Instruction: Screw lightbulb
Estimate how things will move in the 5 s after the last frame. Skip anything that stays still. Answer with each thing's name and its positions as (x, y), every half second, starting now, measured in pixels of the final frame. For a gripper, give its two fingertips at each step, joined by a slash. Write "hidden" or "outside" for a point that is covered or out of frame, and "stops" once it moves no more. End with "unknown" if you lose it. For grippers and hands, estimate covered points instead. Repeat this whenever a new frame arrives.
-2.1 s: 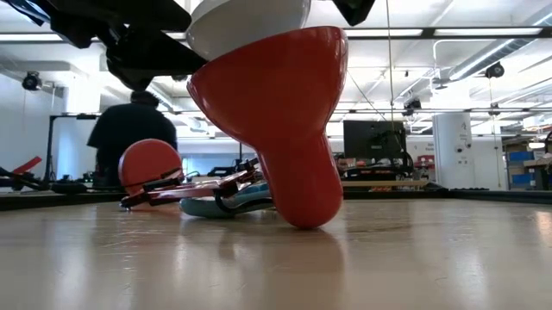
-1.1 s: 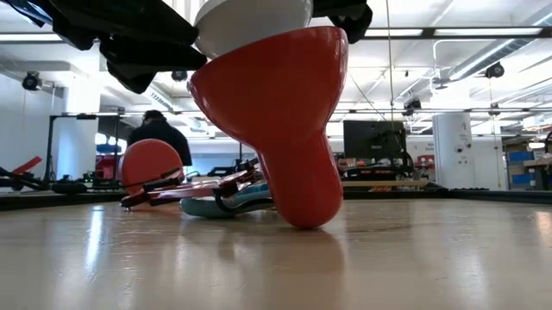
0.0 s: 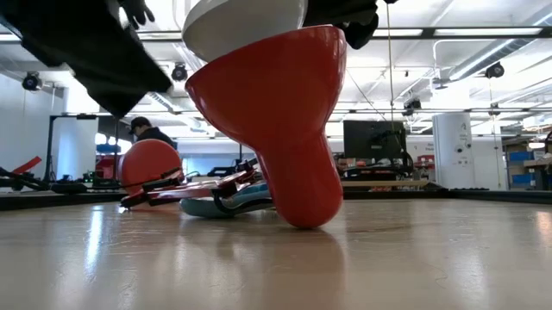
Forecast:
white lightbulb: (248, 30) (248, 30) (248, 30) (237, 28) (231, 26) (227, 24) (226, 24) (228, 26) (229, 27) stops
red desk lamp: (261, 123) (261, 123) (261, 123) (254, 121) (249, 120) stops
left gripper: (172, 84)/(160, 83) (179, 11)/(157, 41) (209, 28)/(185, 34) (204, 30)/(183, 28) (198, 34)/(180, 28) (187, 47)/(178, 34) (182, 57)/(178, 39) (184, 61)/(180, 41) (186, 64)/(181, 45) (188, 68)/(181, 52) (190, 71)/(182, 61)
right gripper: (298, 19)/(319, 17) (298, 21)/(317, 22) (298, 17)/(307, 30) (287, 17)/(300, 32) (281, 16)/(296, 33) (278, 14)/(293, 31) (278, 14)/(293, 30) (280, 16)/(294, 31) (282, 16)/(296, 30) (284, 16)/(299, 27) (287, 13)/(304, 21)

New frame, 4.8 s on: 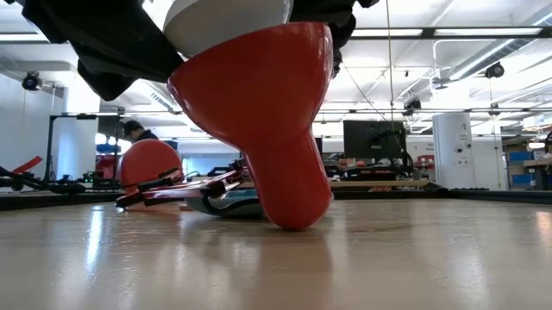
white lightbulb: (231, 27) (235, 27) (217, 33) (199, 38) (196, 40) (196, 40) (199, 39) (204, 39) (208, 39) stops
red desk lamp: (248, 121) (248, 121) (235, 123) (222, 125) (220, 126) (220, 126) (221, 126) (224, 127) stops
left gripper: (189, 71)/(181, 56) (191, 71)/(183, 69) (161, 81)/(149, 62) (131, 91)/(115, 55) (115, 64)/(90, 44) (139, 38)/(114, 31) (156, 40)/(138, 31) (161, 53)/(147, 40) (166, 66)/(156, 48) (170, 75)/(160, 59) (163, 77)/(144, 49)
right gripper: (285, 15)/(300, 26) (291, 10)/(309, 13) (282, 16)/(313, 19) (273, 21)/(317, 25) (258, 30)/(294, 36) (247, 28)/(270, 41) (249, 24)/(265, 41) (253, 24)/(269, 41) (258, 24)/(273, 41) (263, 25)/(277, 39) (259, 27)/(274, 26)

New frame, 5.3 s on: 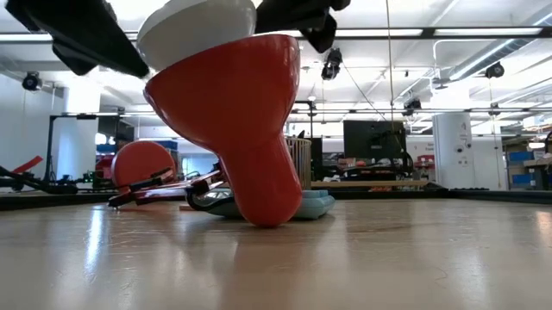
left gripper: (149, 73)/(117, 22) (125, 55)/(98, 20) (105, 37)/(81, 16) (101, 23)/(77, 13) (96, 8)/(73, 9) (92, 0)/(76, 6) (96, 0)/(87, 4) outside outside outside (116, 3)/(129, 0)
right gripper: (250, 28)/(264, 10) (291, 14)/(312, 18) (324, 3)/(351, 24) outside outside outside outside outside outside (275, 11)/(329, 24) (345, 0)/(363, 2)

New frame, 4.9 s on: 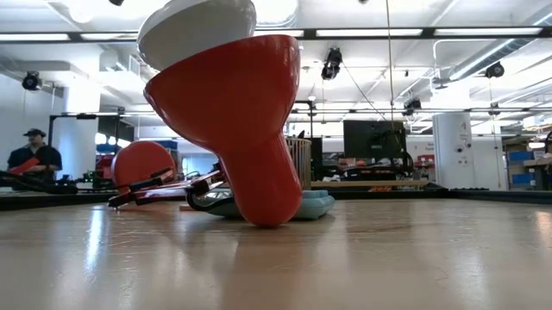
left gripper: (116, 3)/(129, 0) outside outside outside outside (140, 20)/(164, 0) (127, 45)/(147, 2) (138, 73)/(172, 10) outside outside (122, 15)/(133, 0)
right gripper: (345, 0)/(363, 2) outside outside outside outside (250, 0)/(285, 18) (267, 0)/(294, 12) outside outside outside (350, 0)/(363, 11)

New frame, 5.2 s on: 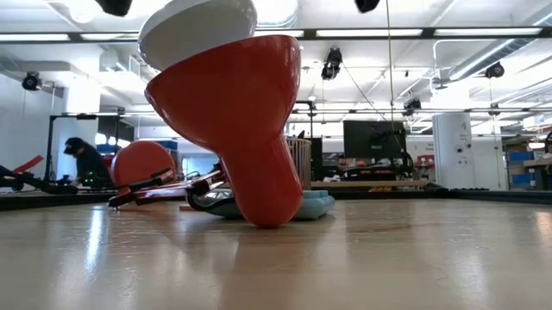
white lightbulb: (202, 40) (202, 40) (202, 40) (202, 40) (203, 40) (204, 40) (206, 39) (206, 37) (191, 32) (176, 29) (173, 29)
red desk lamp: (225, 127) (225, 127) (225, 127) (225, 127) (225, 127) (225, 127) (226, 127) (223, 126) (208, 123) (197, 121) (197, 121)
left gripper: (122, 15)/(133, 0) outside outside (41, 9)/(17, 56) (92, 25)/(72, 57) (146, 43)/(130, 57) (171, 55)/(159, 57) (171, 62)/(158, 65) (149, 64)/(137, 76) (121, 56)/(103, 61) (106, 46)/(69, 28)
right gripper: (350, 0)/(363, 11) (319, 2)/(336, 19) (286, 4)/(310, 26) (252, 7)/(285, 32) (250, 13)/(278, 36) (251, 19)/(272, 40) (253, 23)/(270, 41) (256, 22)/(267, 38) (252, 25)/(263, 35) (241, 24)/(257, 32) (230, 16)/(245, 27)

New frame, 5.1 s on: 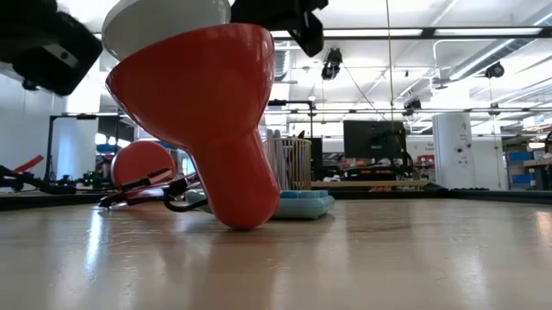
white lightbulb: (172, 29) (173, 29) (177, 29) (197, 29) (191, 30) (184, 30) (178, 28) (171, 25) stops
red desk lamp: (197, 121) (197, 121) (199, 122) (209, 123) (208, 123) (205, 123) (199, 121) (193, 120) stops
left gripper: (102, 43)/(60, 19) (122, 31)/(113, 40) (123, 55)/(117, 46) (146, 57)/(138, 64) (116, 43)/(121, 55) (100, 38)/(110, 54) (108, 46)/(109, 66) (115, 55)/(108, 79) (103, 50)/(100, 72) (80, 36)/(90, 50) (83, 38)/(94, 49)
right gripper: (227, 14)/(241, 26) (229, 13)/(240, 24) (239, 7)/(251, 18) (289, 1)/(317, 30) (259, 8)/(278, 32) (239, 12)/(253, 32) (234, 13)/(248, 30) (229, 14)/(244, 27) (227, 16)/(242, 27) (228, 19)/(244, 29) (229, 21)/(245, 31)

